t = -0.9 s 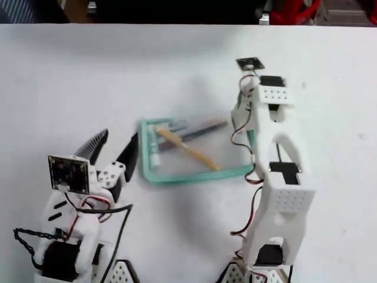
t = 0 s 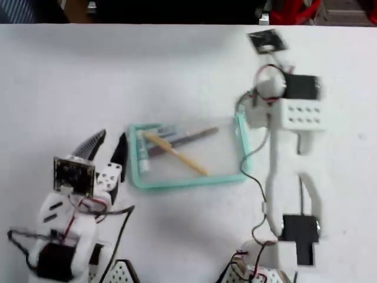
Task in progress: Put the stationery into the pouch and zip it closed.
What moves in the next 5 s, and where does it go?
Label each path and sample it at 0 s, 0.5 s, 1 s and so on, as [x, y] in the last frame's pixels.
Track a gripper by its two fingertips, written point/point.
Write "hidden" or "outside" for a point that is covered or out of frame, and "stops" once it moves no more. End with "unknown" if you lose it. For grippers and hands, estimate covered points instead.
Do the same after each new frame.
left gripper: [105, 130]/[124, 133] [61, 129]/[67, 129] [37, 148]/[41, 148] [61, 163]/[66, 163] [102, 169]/[110, 171] [104, 181]/[110, 182] [105, 192]/[110, 194] stops
right gripper: [250, 110]/[262, 108] [267, 124]/[279, 121] [276, 172]/[282, 169] [264, 192]/[274, 188] [230, 162]/[256, 153] [236, 180]/[259, 173] [242, 198]/[261, 193] stops

